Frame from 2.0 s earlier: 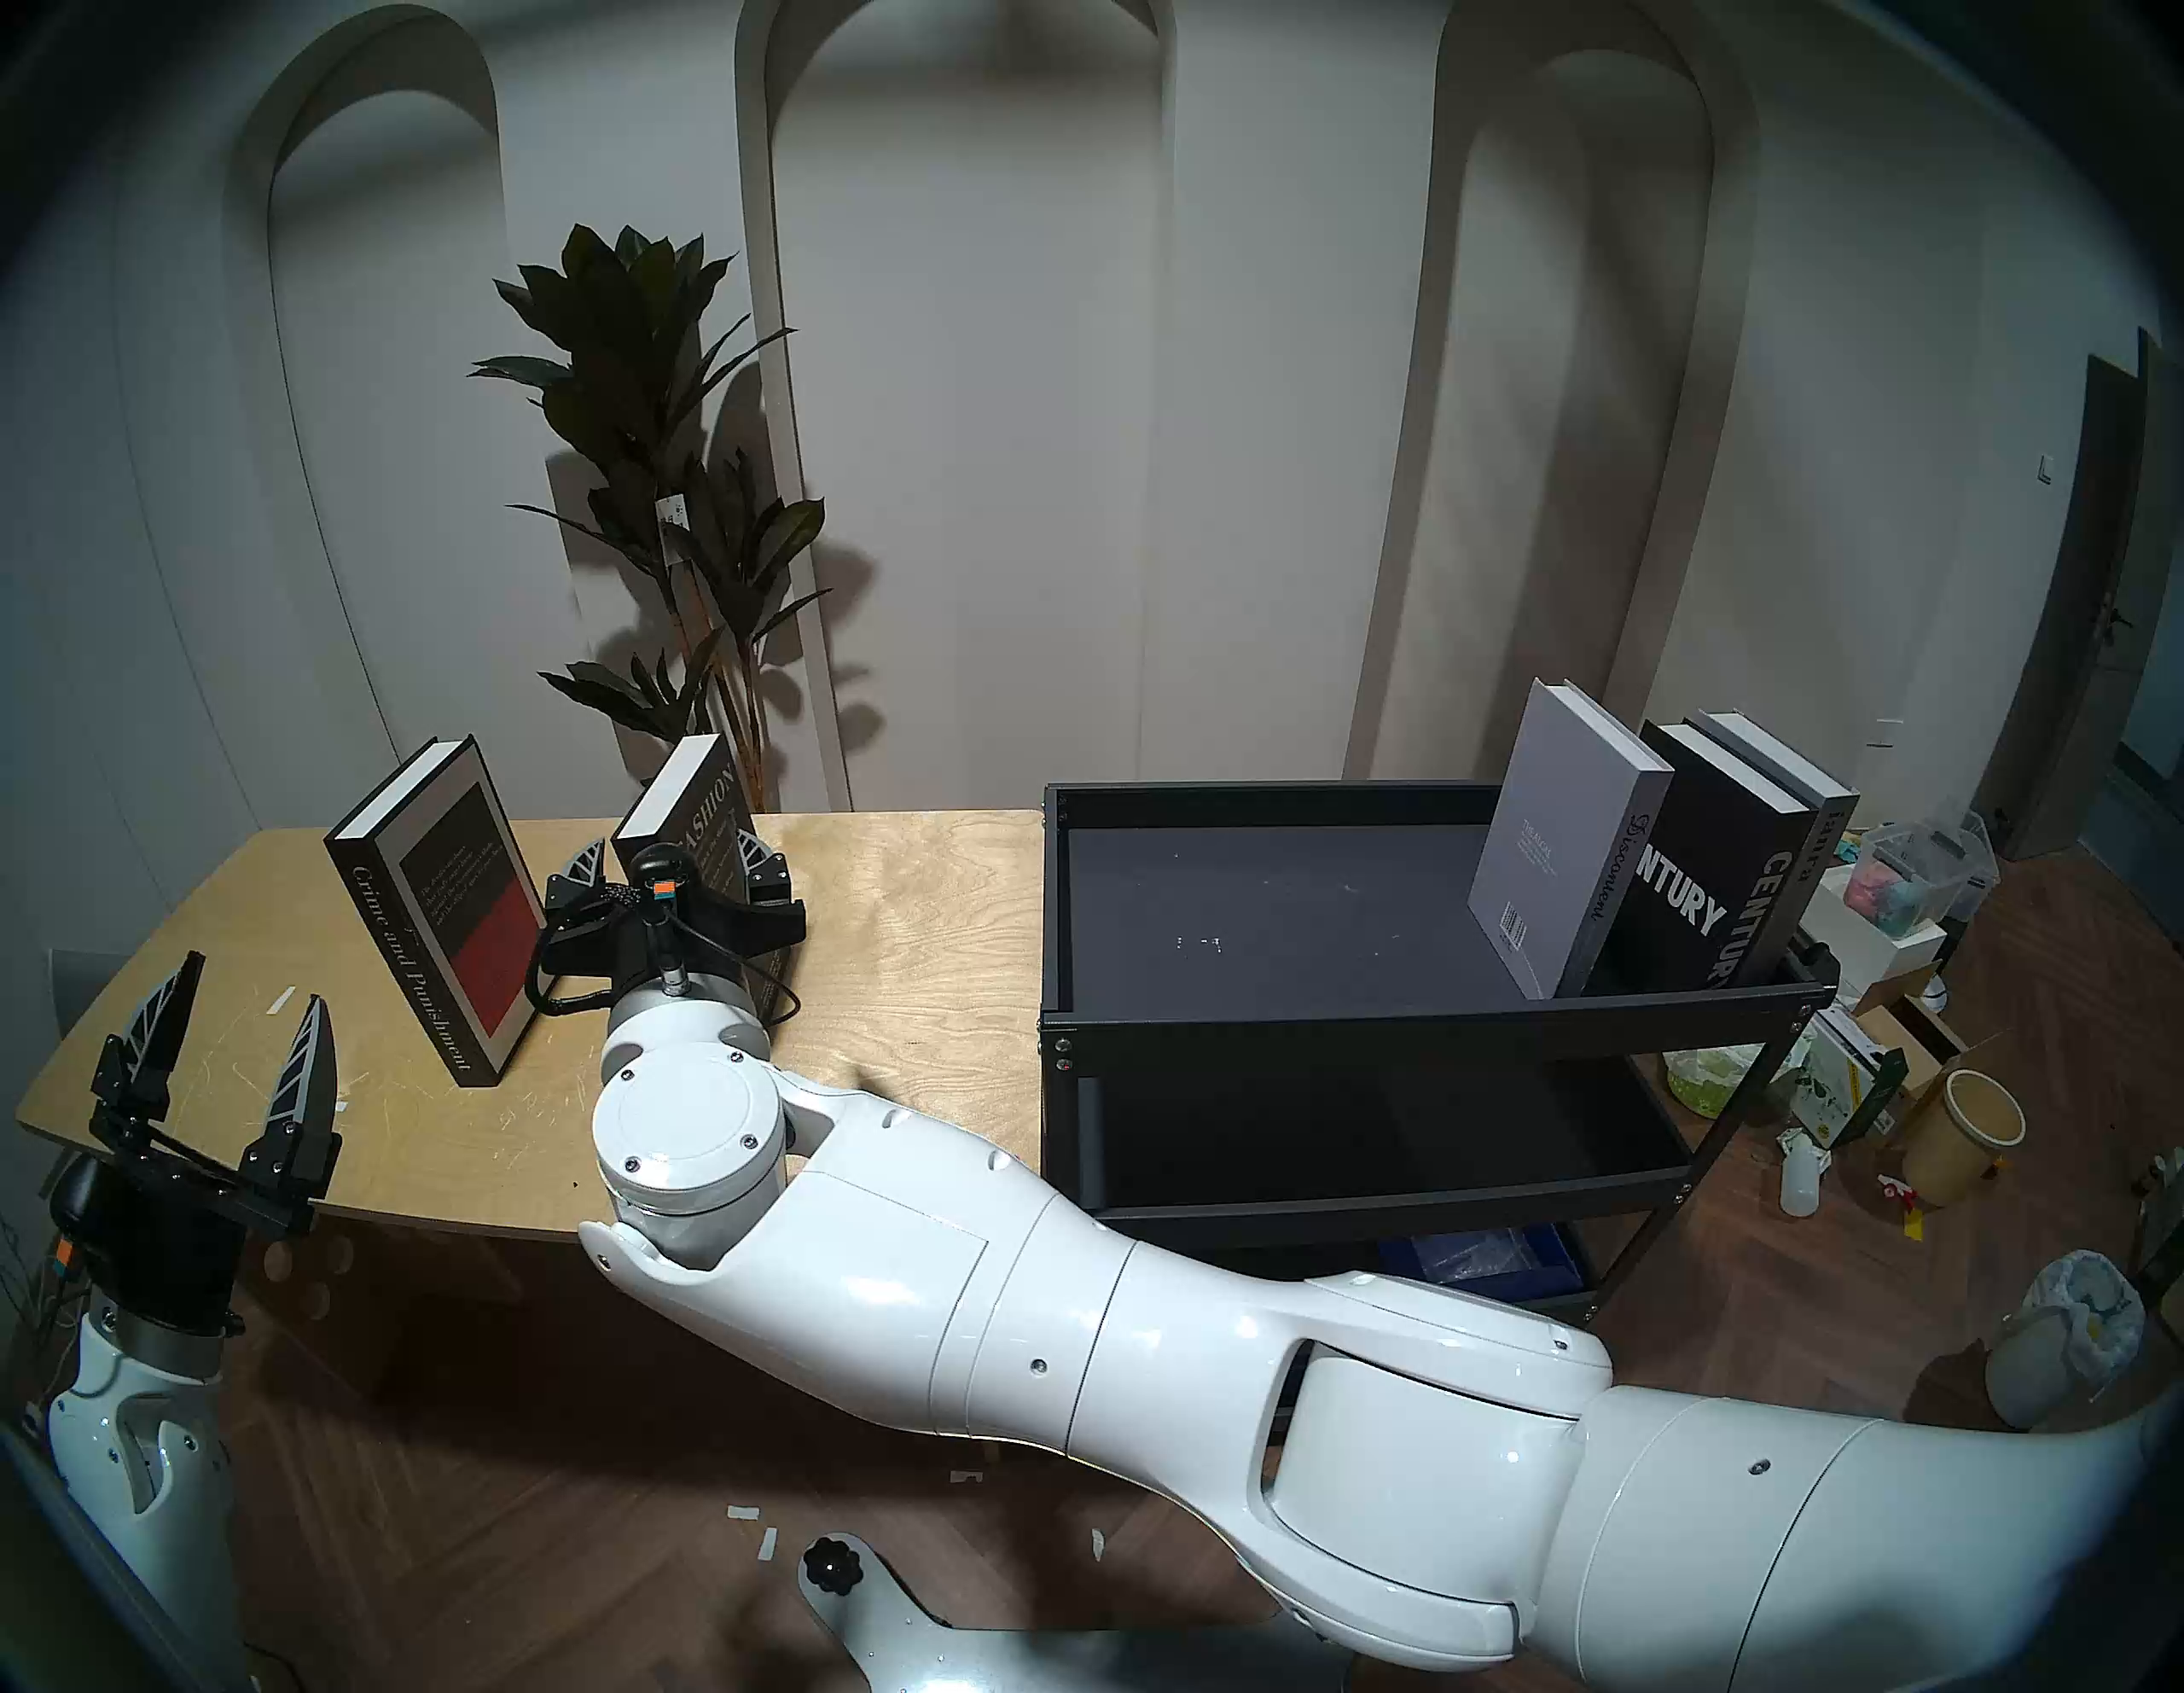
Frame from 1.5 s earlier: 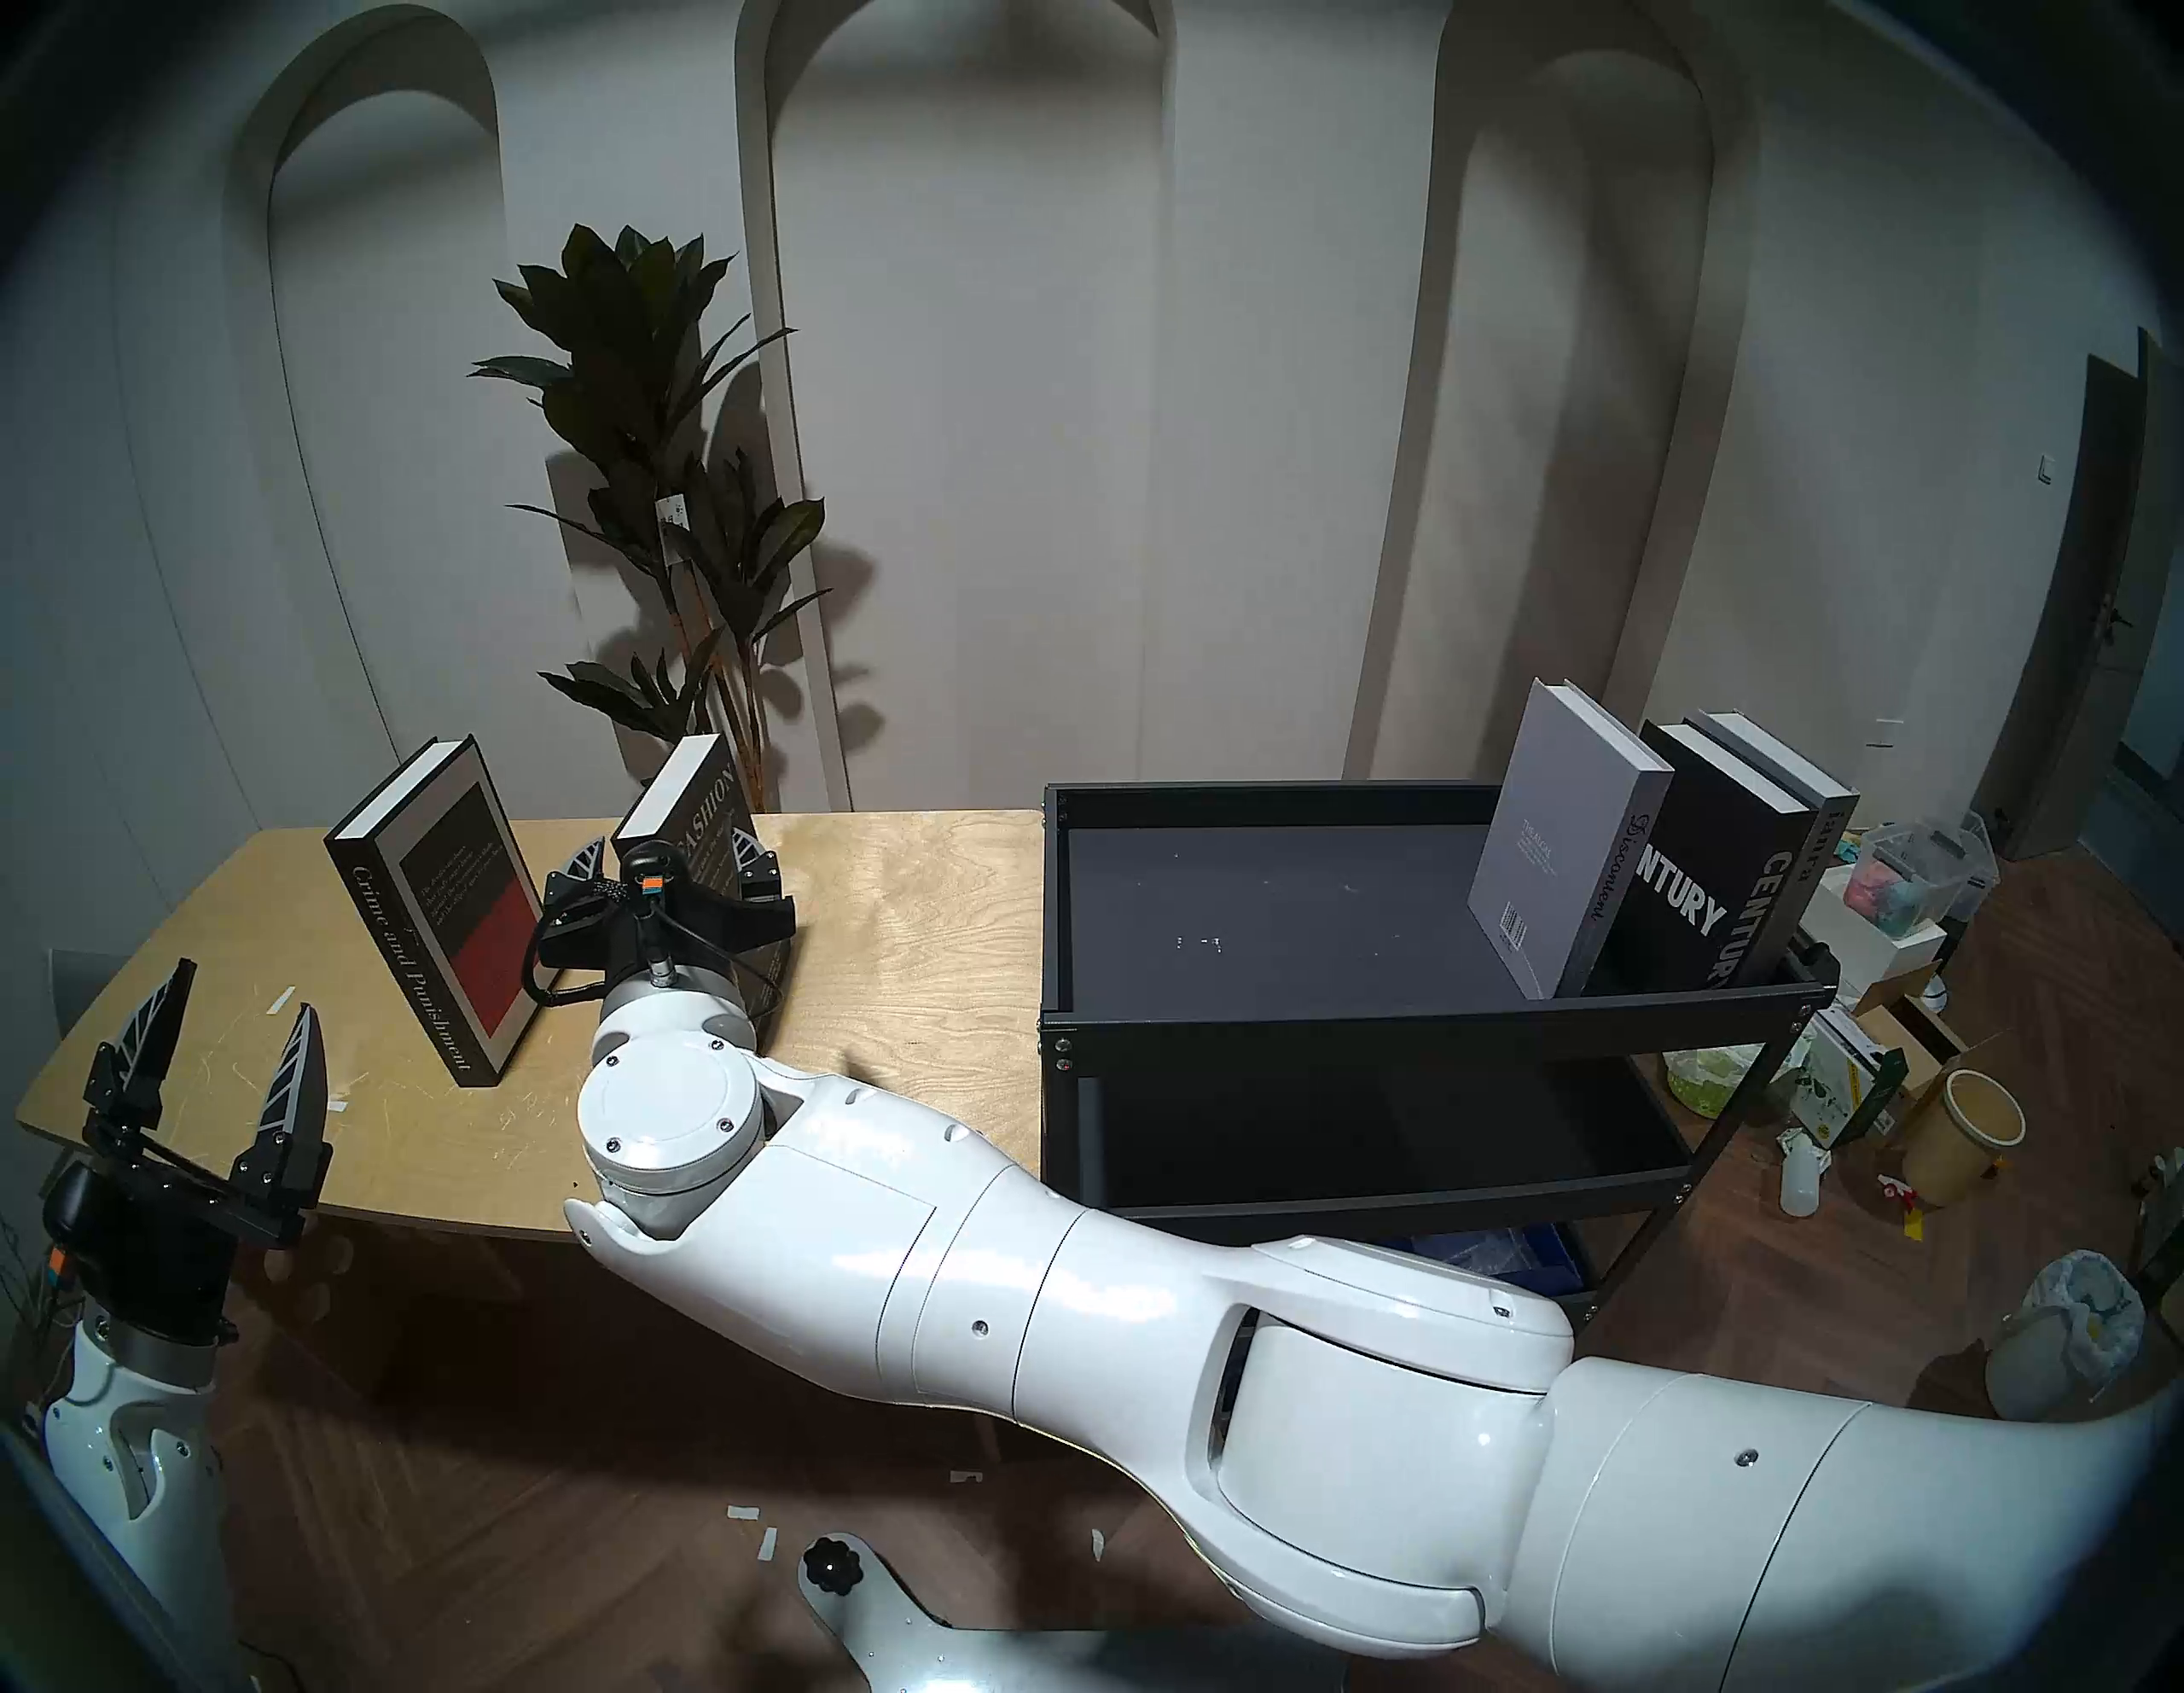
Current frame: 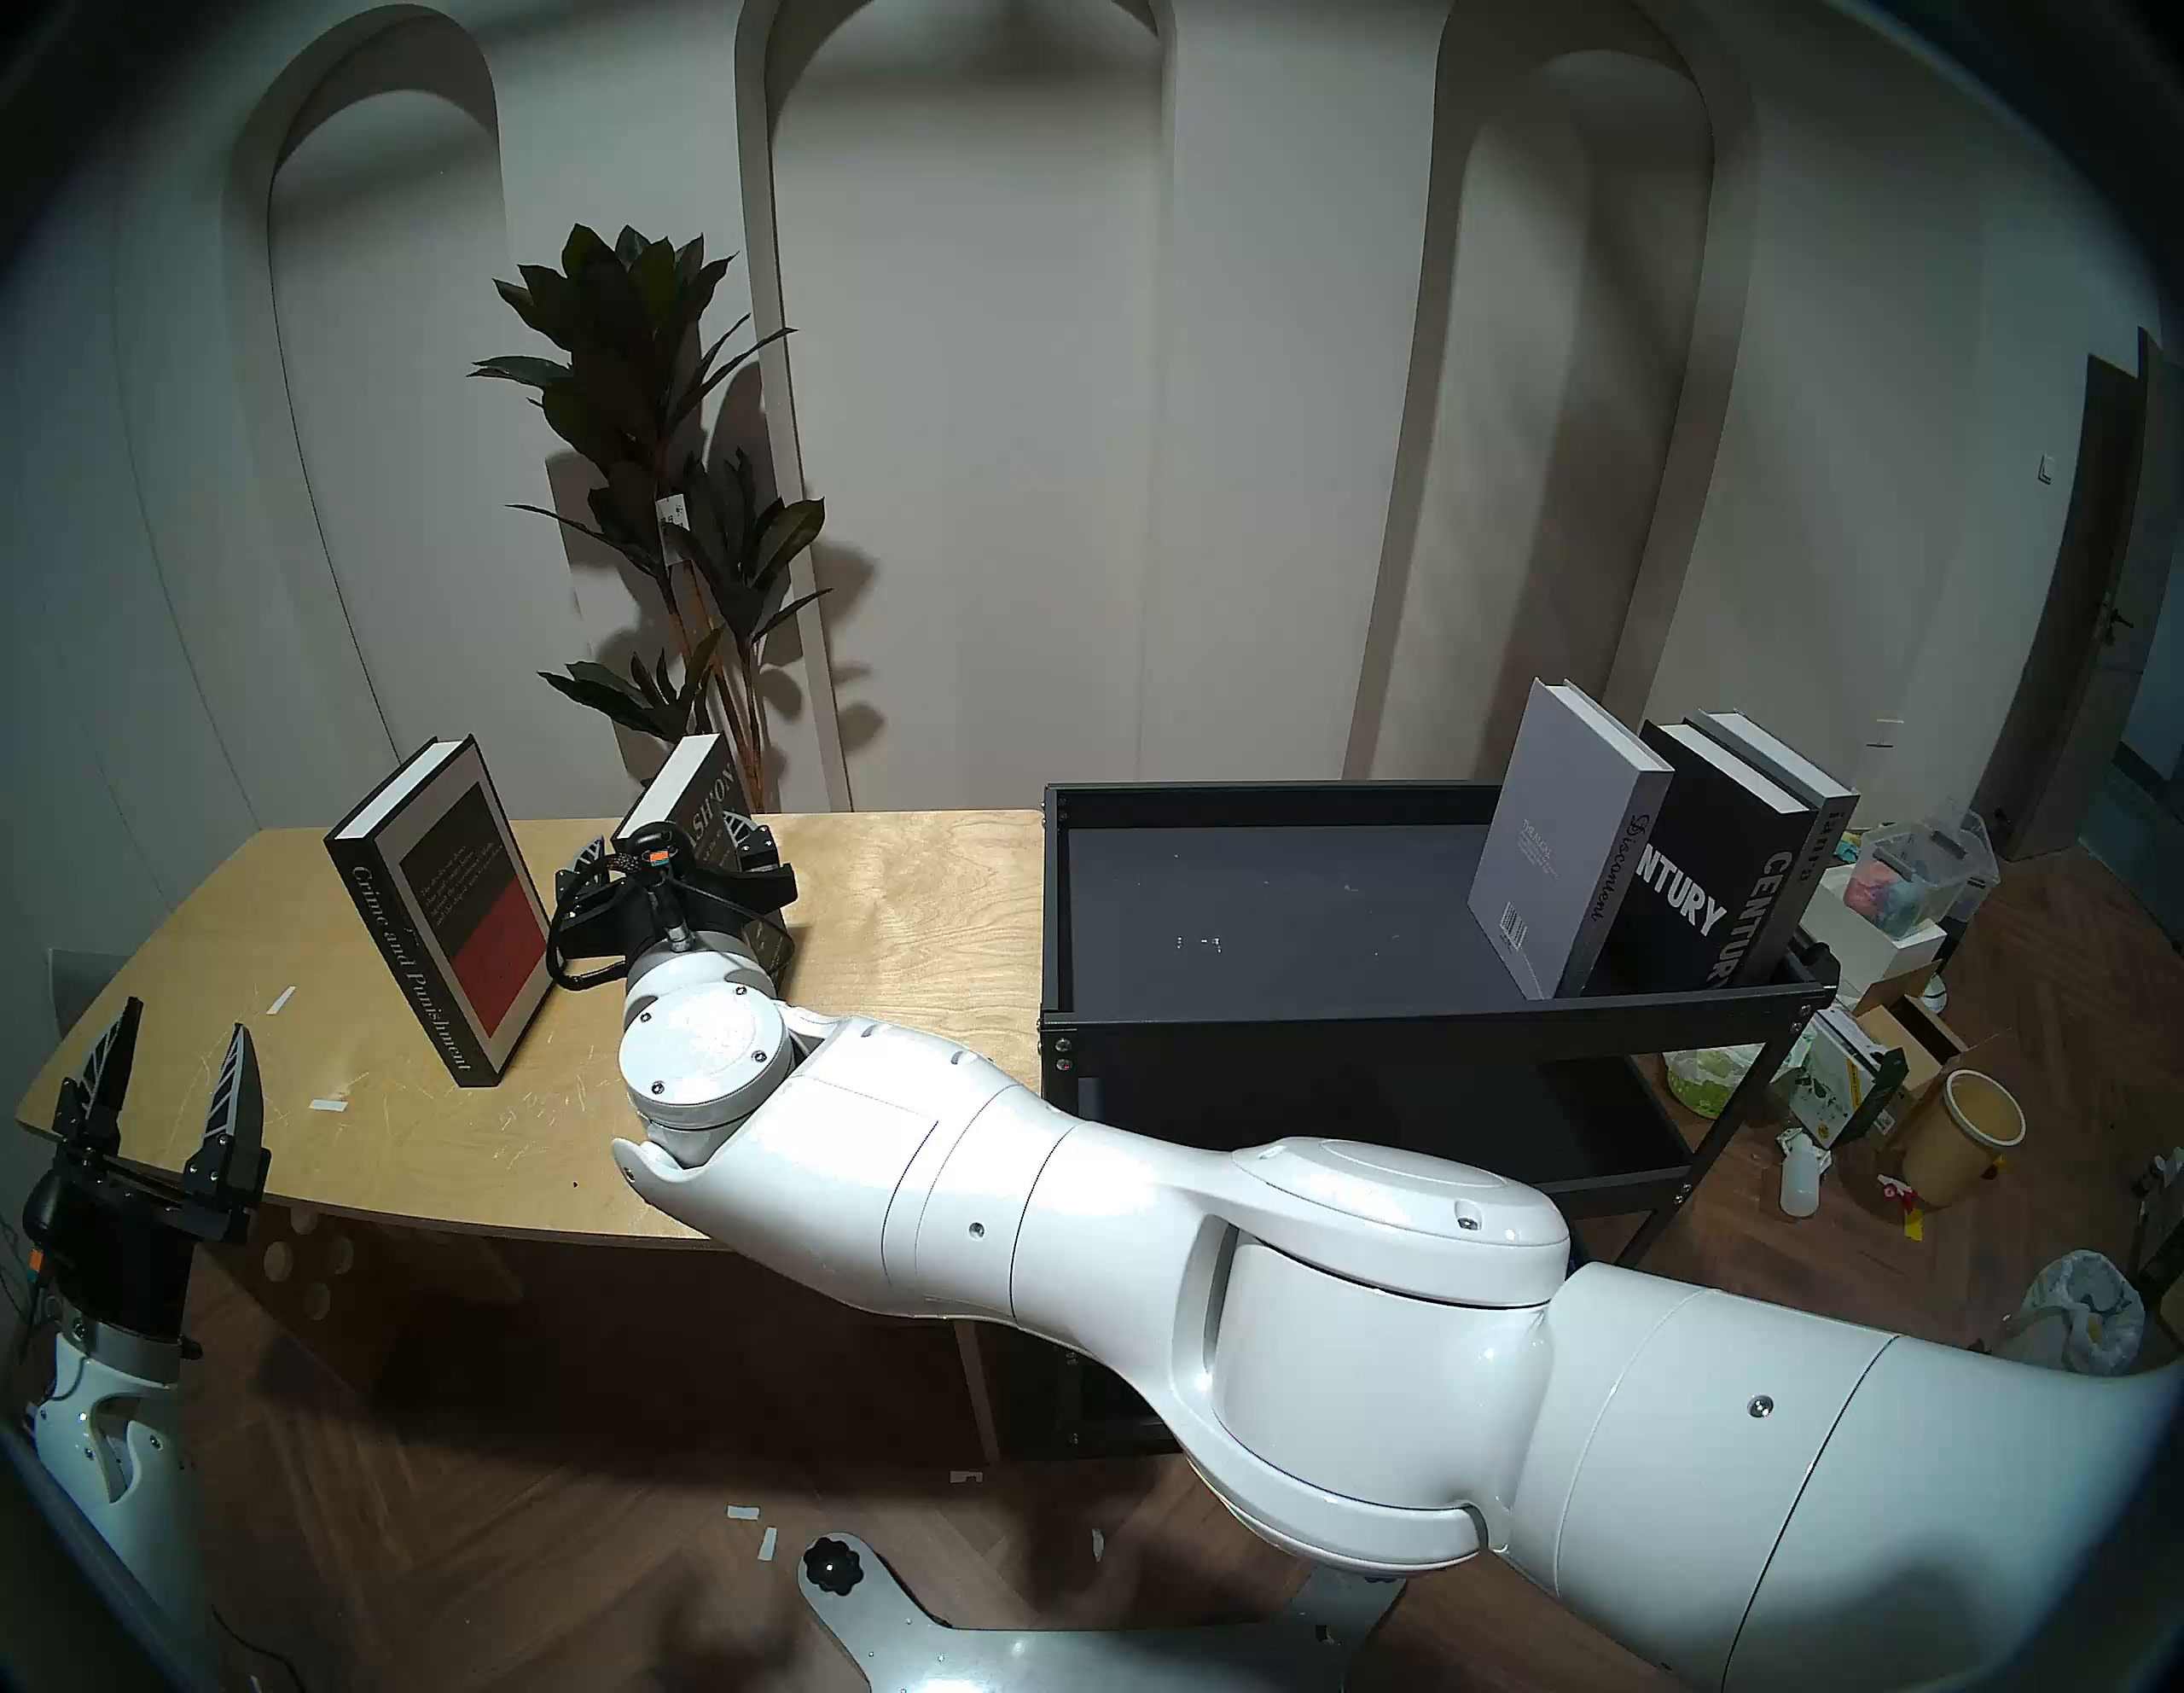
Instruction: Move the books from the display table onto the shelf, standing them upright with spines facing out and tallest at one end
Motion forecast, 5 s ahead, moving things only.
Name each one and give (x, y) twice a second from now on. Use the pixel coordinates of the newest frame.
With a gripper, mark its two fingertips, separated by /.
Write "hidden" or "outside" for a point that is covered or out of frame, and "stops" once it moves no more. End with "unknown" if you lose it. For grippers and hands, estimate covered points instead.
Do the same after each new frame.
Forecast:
black hardcover book: (703, 884) (703, 884) (703, 884) (714, 880) (740, 871) (748, 853) (738, 787) (739, 653) (852, 550) (984, 478) (1074, 470)
robot's left gripper: (144, 1011)/(225, 1041) (131, 1019)/(194, 1041) outside/(166, 1046) outside/(149, 1047) outside/(143, 1028) outside/(152, 1015) (122, 982)/(174, 1010) (145, 985)/(221, 1032) (198, 989)/(288, 1044) (252, 975)/(347, 1035) (280, 964)/(377, 1028)
robot's right gripper: (695, 823)/(583, 846) (682, 837)/(571, 865) (693, 846)/(585, 874) (682, 856)/(658, 862) (713, 840)/(697, 844) (724, 817)/(709, 820) (702, 756)/(686, 760) (707, 630)/(692, 632) (807, 515)/(791, 516) (962, 430)/(947, 429) (1067, 394)/(1052, 393)

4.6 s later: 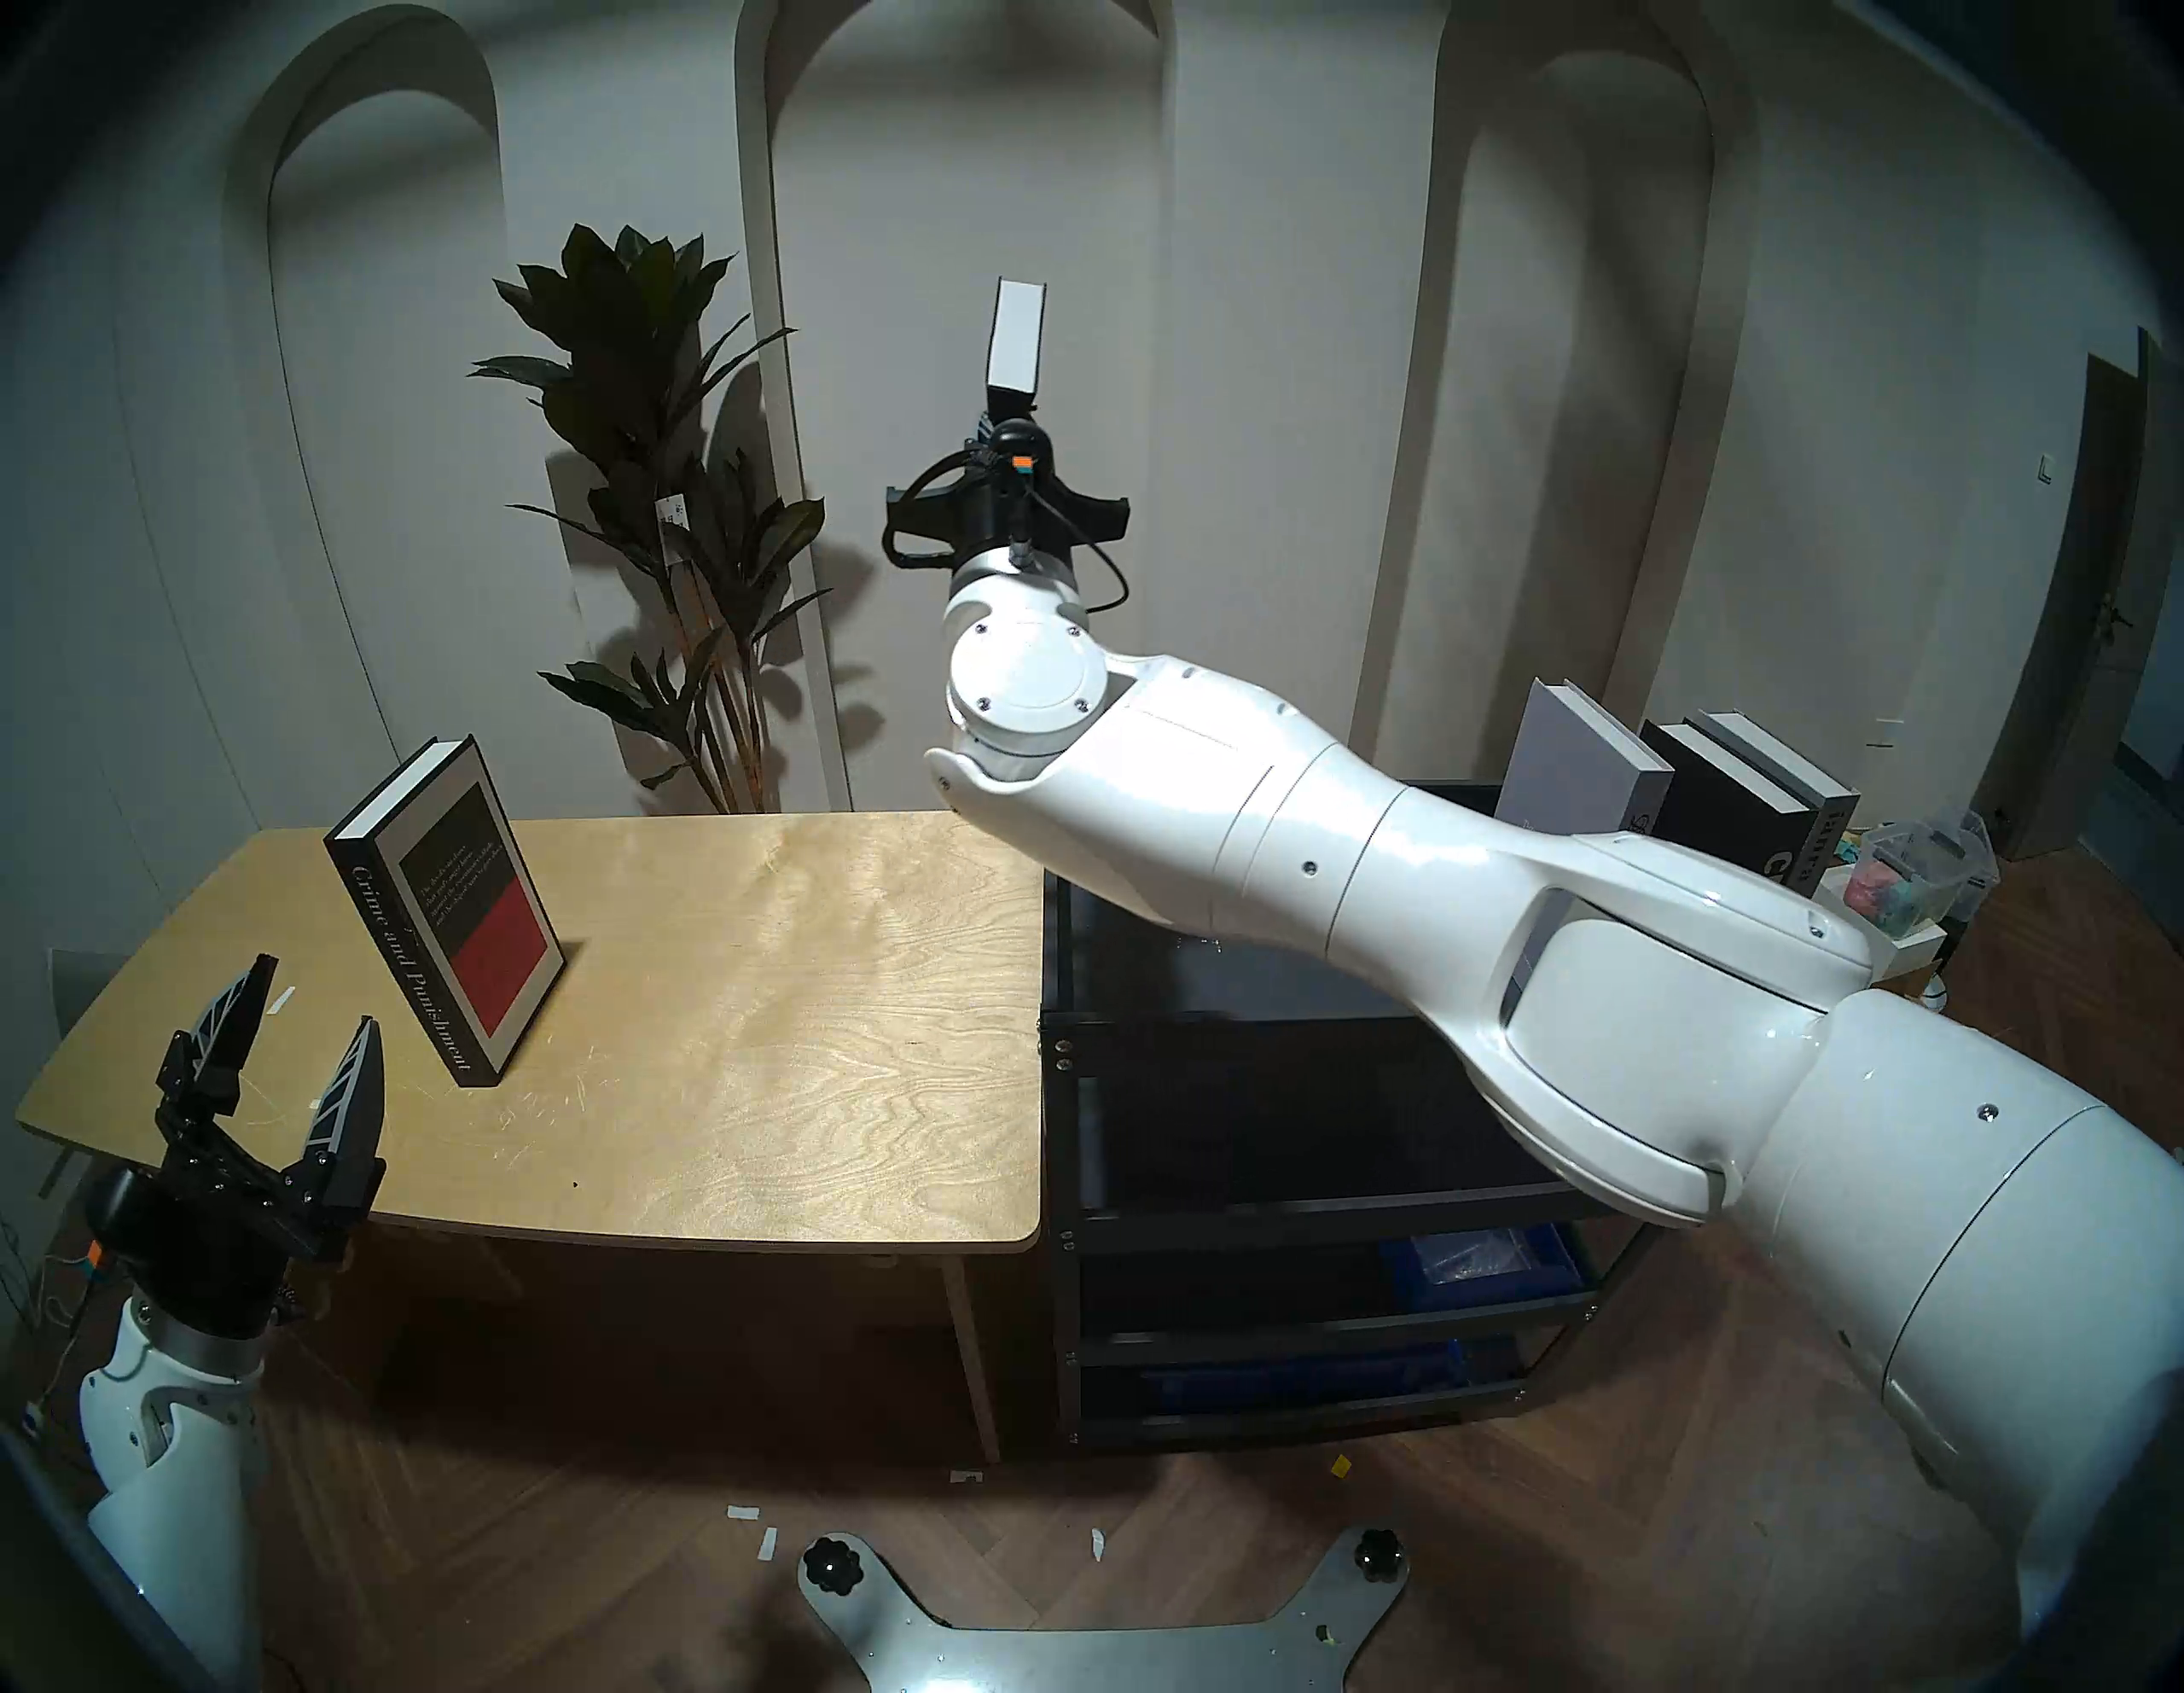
black hardcover book: (1010, 464) (1083, 474) (1124, 496) (1181, 540) (1255, 571) (1351, 639) (1454, 717) (1481, 806) (1426, 812) (1416, 754) (1430, 778)
robot's left gripper: (258, 973)/(353, 1034) (289, 964)/(386, 1029) (356, 971)/(453, 1041) (416, 978)/(513, 1047) (472, 973)/(568, 1043) (518, 968)/(614, 1038) (551, 965)/(650, 1035) (582, 956)/(690, 1028) (565, 954)/(688, 1025) (563, 960)/(693, 1026) (550, 971)/(681, 1033)
robot's right gripper: (983, 417)/(968, 416) (1079, 390)/(1065, 389) (1135, 394)/(1121, 392) (1183, 467)/(1170, 466) (1269, 472)/(1256, 471) (1369, 534)/(1355, 534) (1468, 604)/(1455, 604) (1508, 671)/(1494, 672) (1465, 694)/(1453, 697) (1471, 651)/(1460, 654) (1488, 691)/(1477, 694)

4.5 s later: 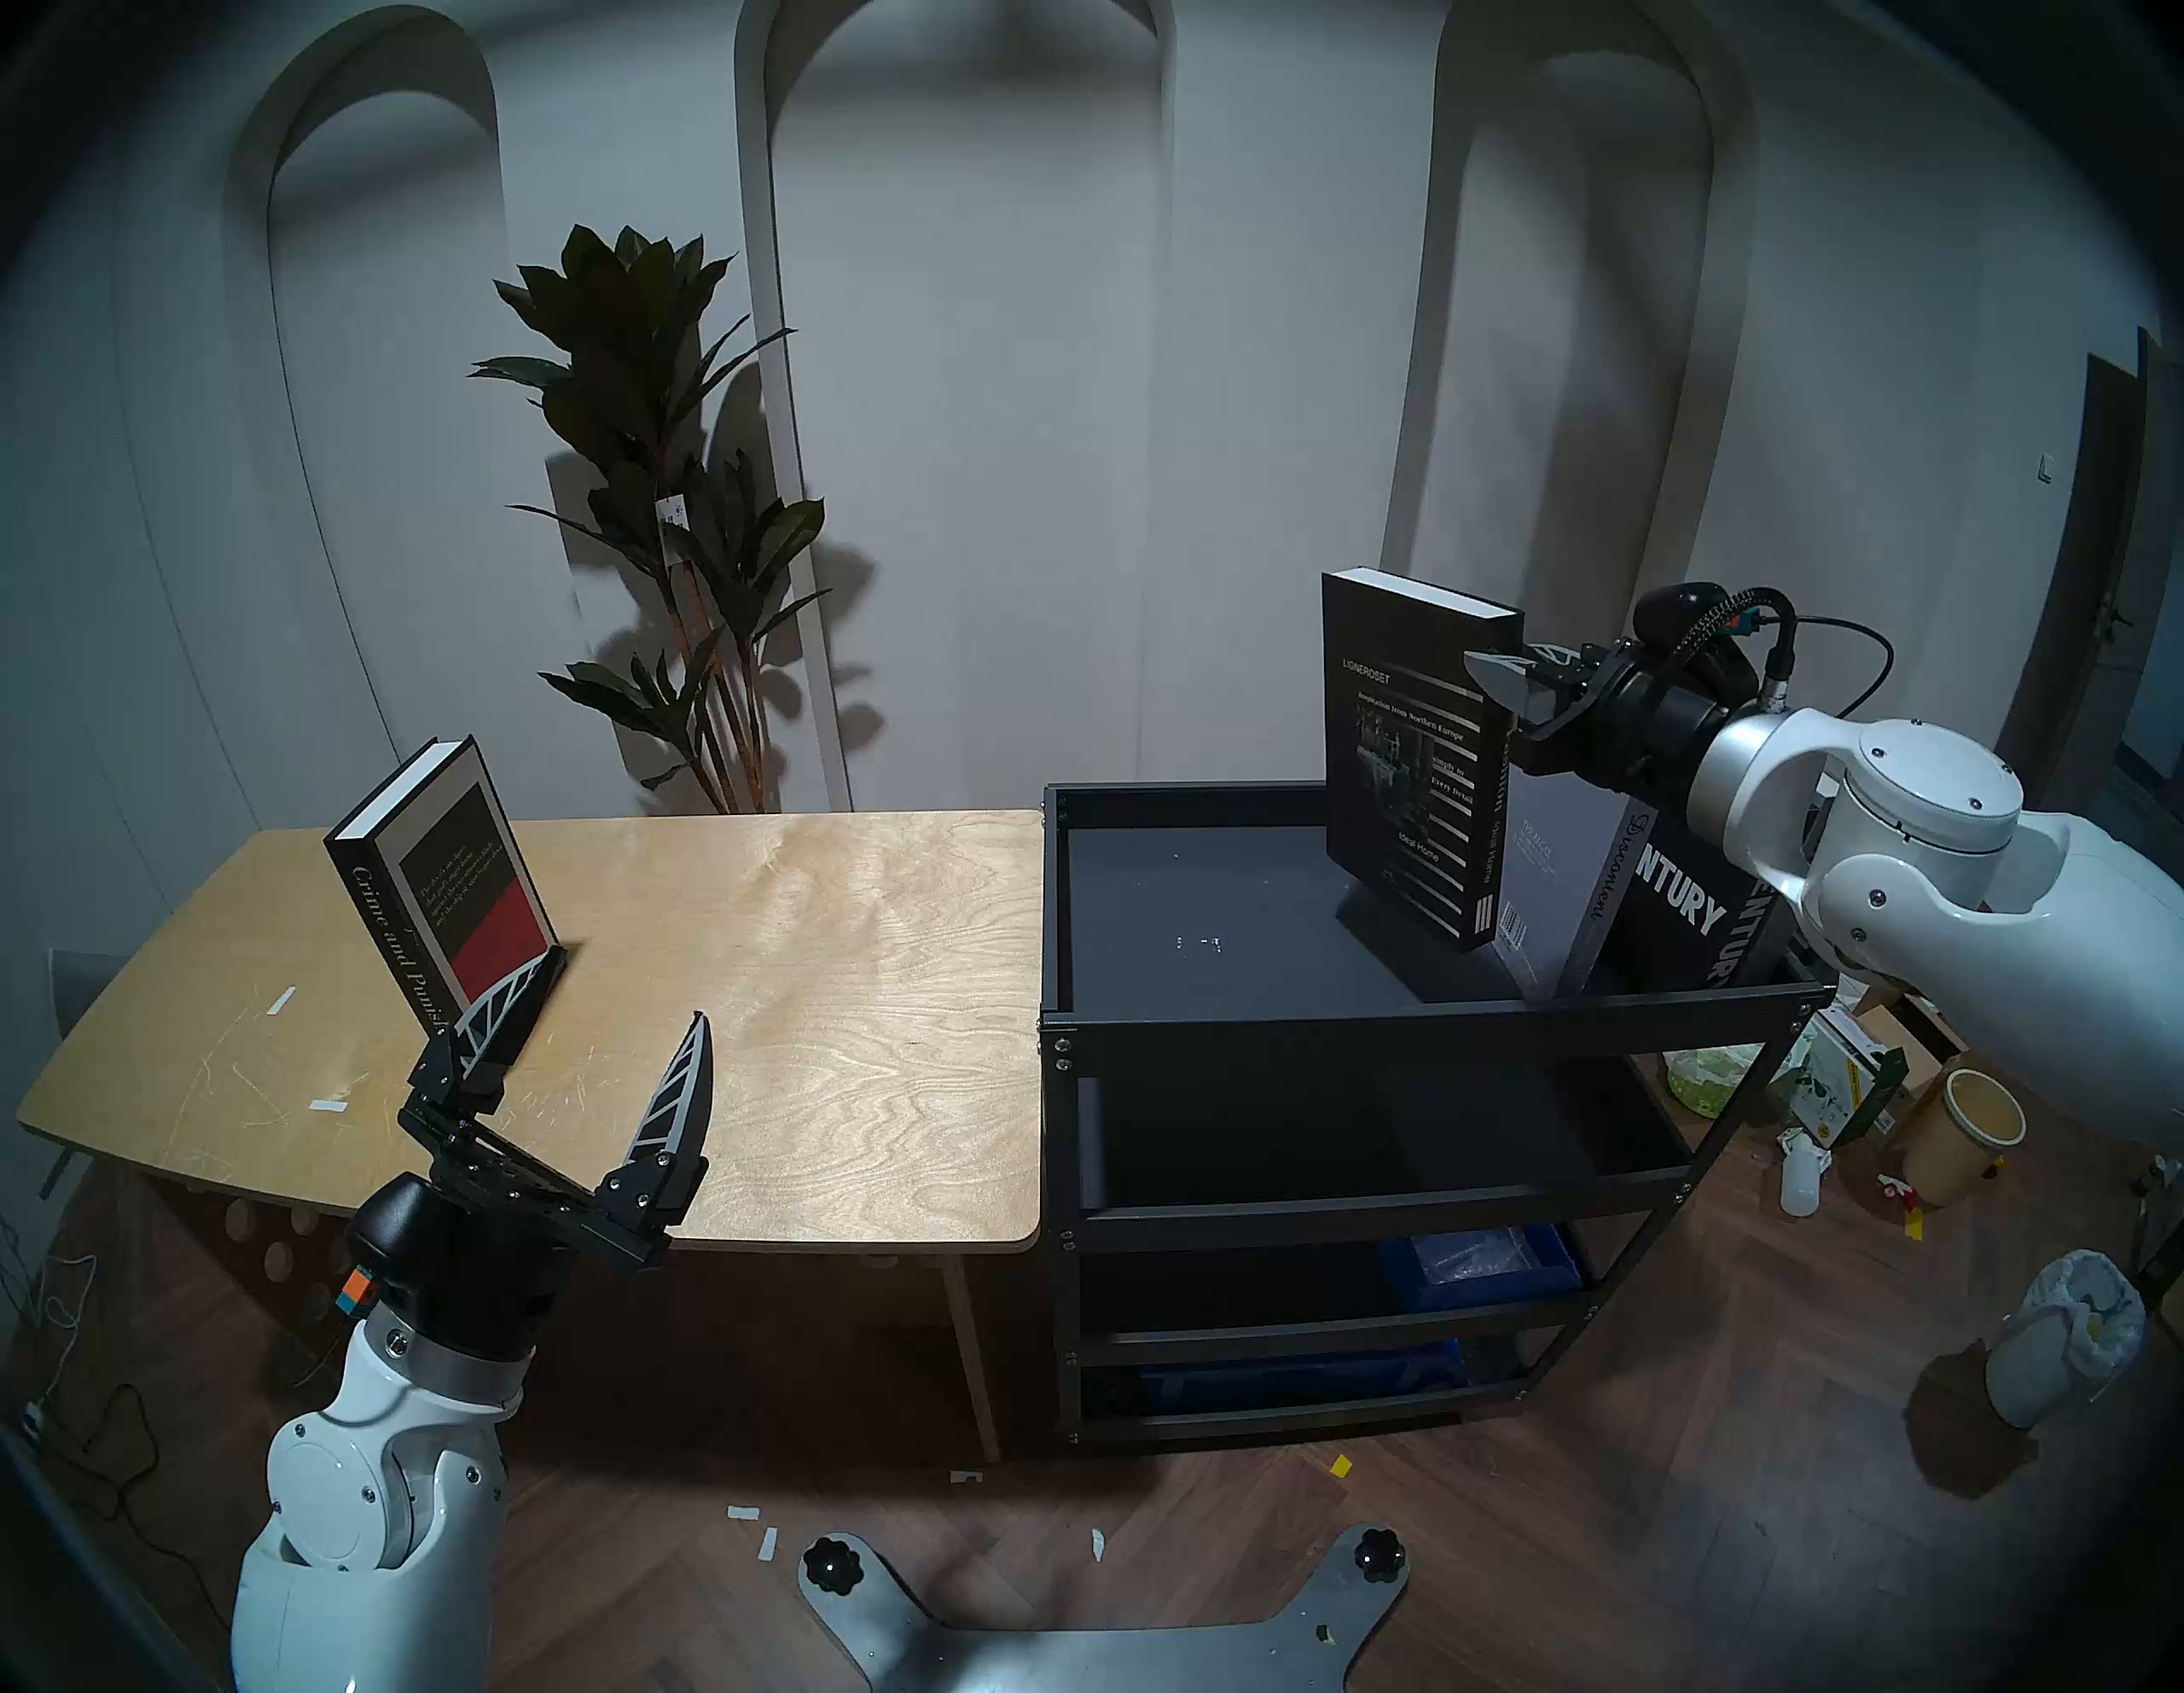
black hardcover book: (1416, 754) (1430, 778) (1443, 802) (1450, 812) (1440, 833) stops
robot's left gripper: (563, 960)/(693, 1026) (550, 971)/(681, 1033) (532, 967)/(661, 1029) (554, 973)/(680, 1035) (547, 973)/(673, 1033) (571, 969)/(694, 1030) (578, 956)/(699, 1016) (586, 950)/(706, 1010) (580, 945)/(700, 1006) (531, 970)/(644, 1036) (331, 972)/(334, 974)
robot's right gripper: (1471, 651)/(1460, 654) (1488, 691)/(1477, 694) (1494, 718)/(1483, 720) (1498, 728)/(1488, 731) (1484, 761)/(1473, 763) (1501, 776)/(1490, 778) (1515, 762)/(1463, 771) (1530, 739)/(1442, 752) (1546, 671)/(1453, 682) (1516, 550)/(1416, 549) (1346, 720)/(1250, 716)

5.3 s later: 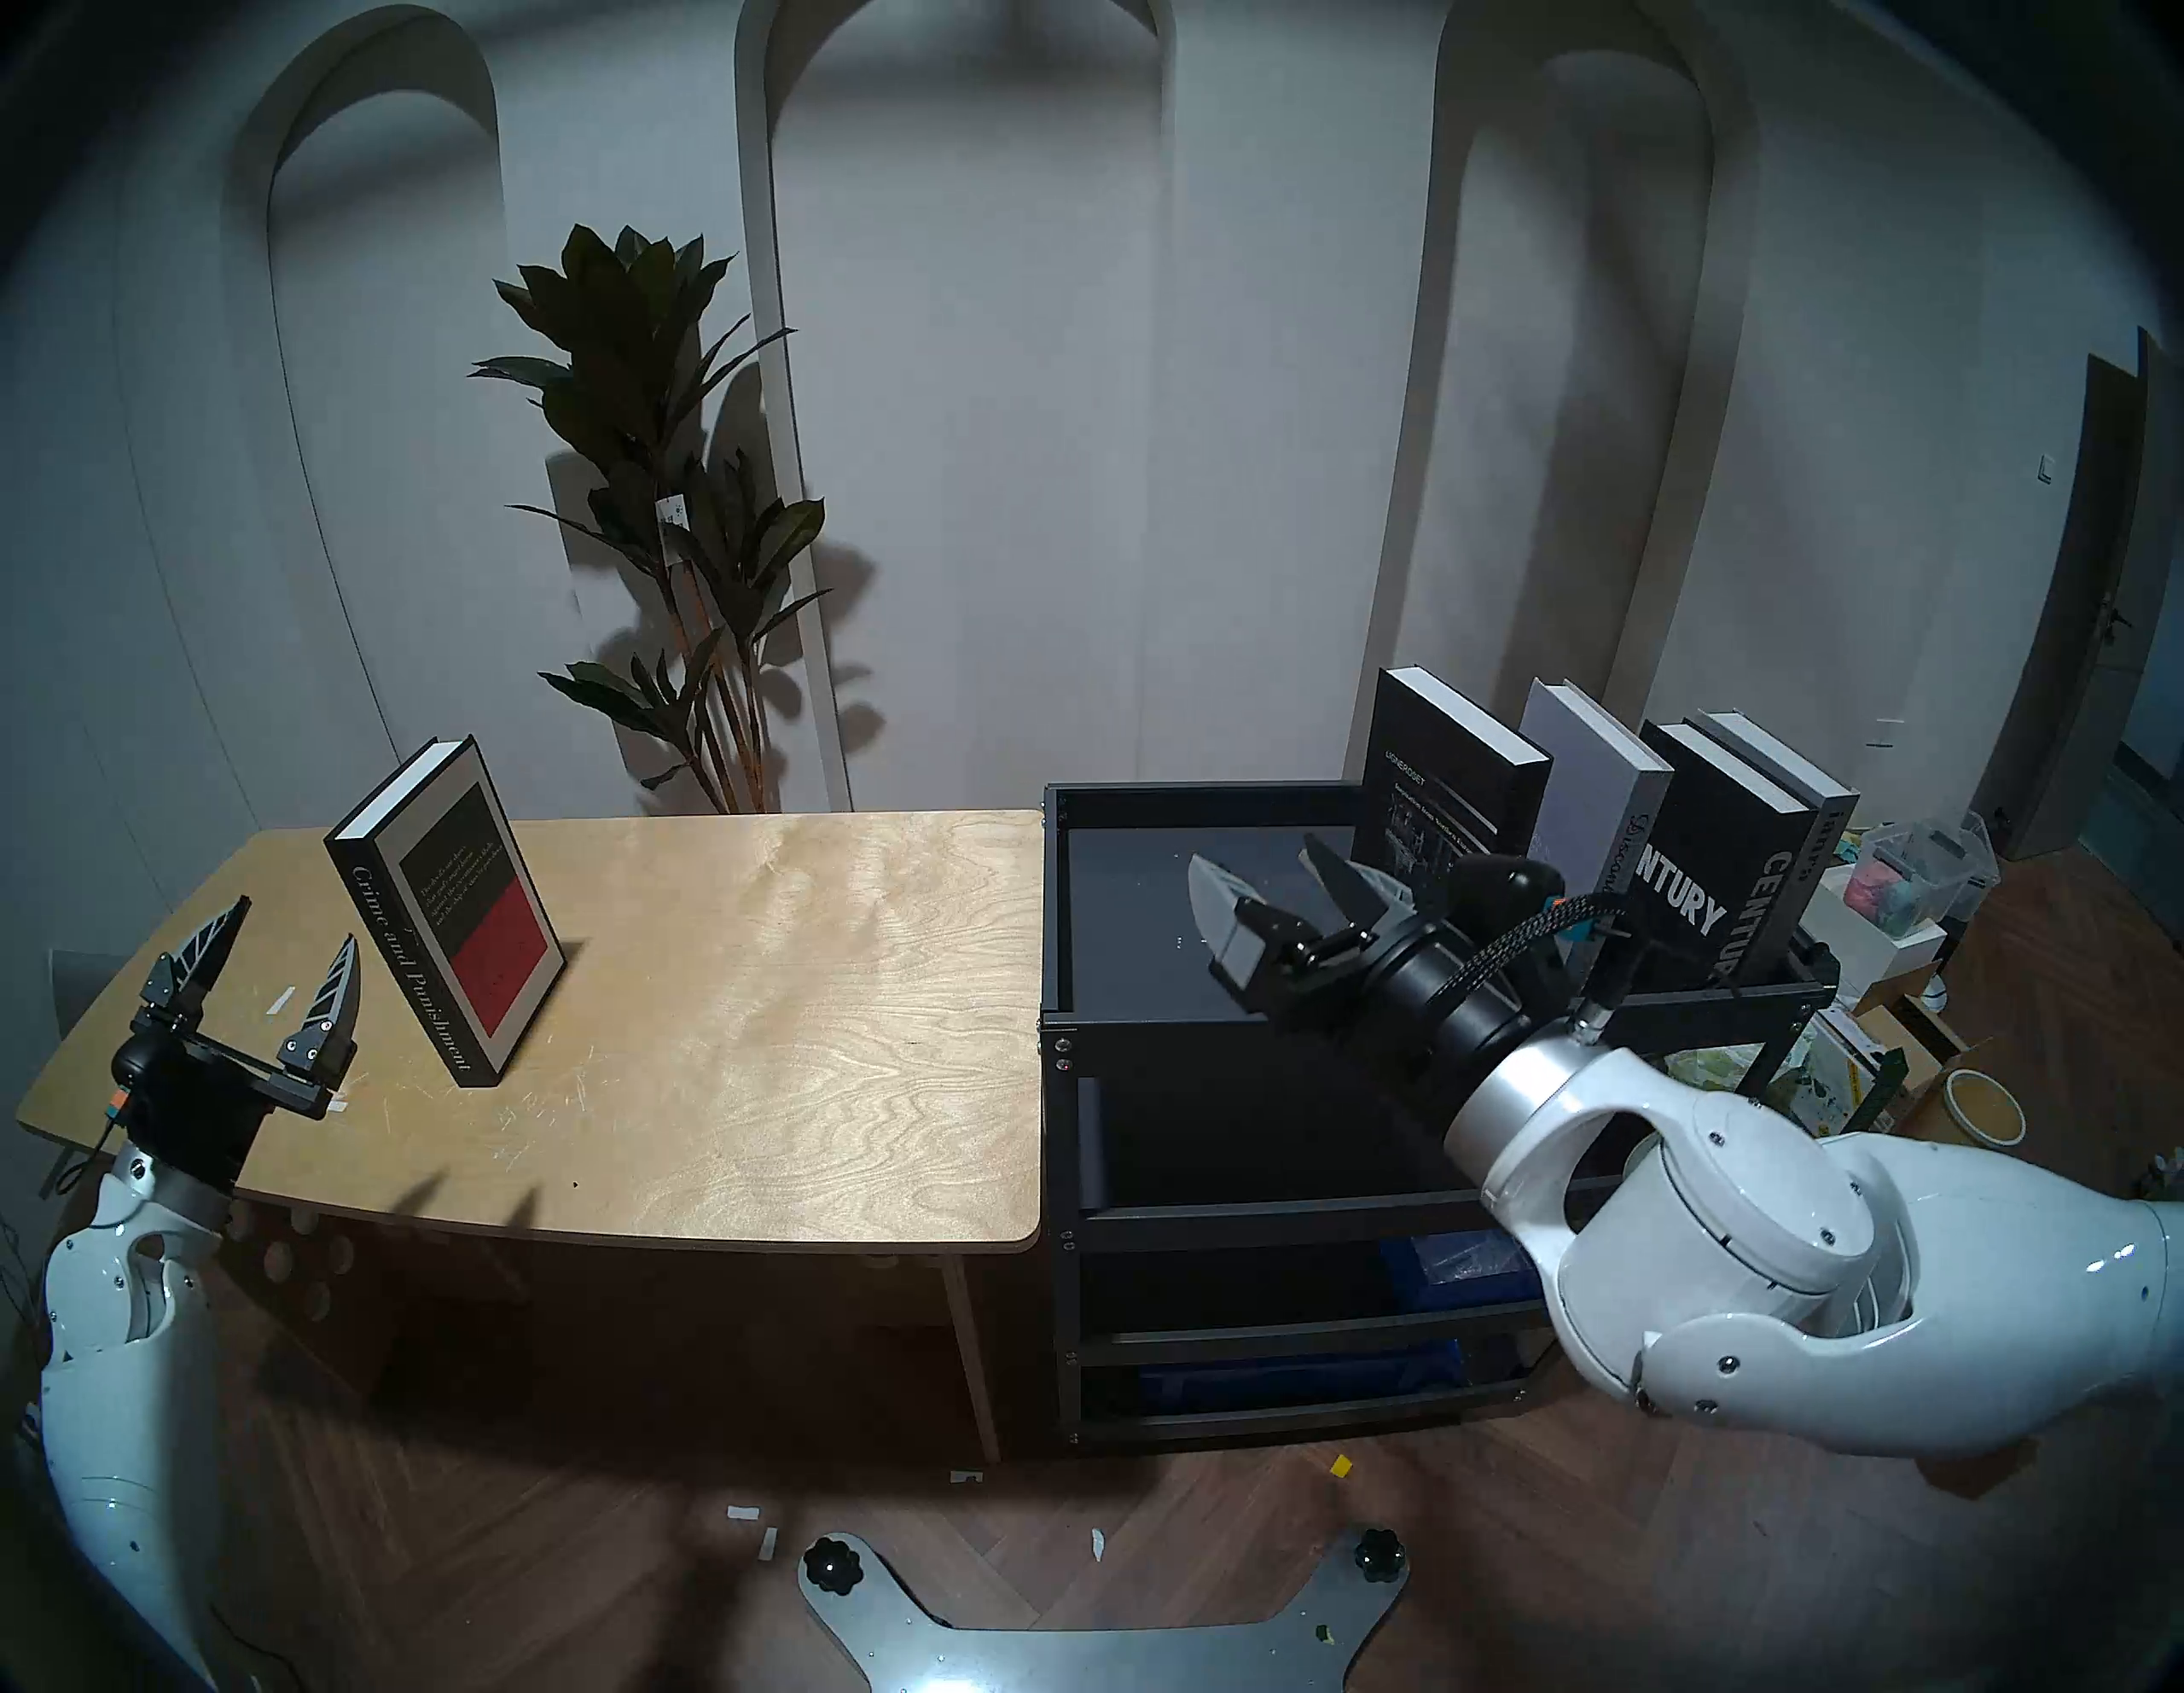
black and red book: (450, 908) (450, 908) (450, 908) (450, 908) (450, 908) (450, 908) (450, 908) (452, 908) (459, 891) (473, 847) (519, 717)
robot's left gripper: (278, 933)/(281, 934) (268, 914)/(353, 942) (259, 876)/(338, 891) (298, 870)/(377, 879) (300, 864)/(379, 870) (322, 846)/(401, 852) (357, 833)/(437, 844) (357, 830)/(436, 843) (345, 801)/(423, 815) (393, 792)/(427, 800) (391, 618)/(427, 625)
robot's right gripper: (1290, 854)/(1191, 860) (1274, 901)/(1172, 913) (1262, 882)/(1160, 895) (1262, 875)/(1158, 887) (1273, 870)/(1169, 881) (1282, 865)/(1179, 875) (1281, 865)/(1179, 873) (1277, 866)/(1174, 874) (1281, 863)/(1177, 872) (1305, 867)/(1200, 876) (1232, 948)/(1128, 967)

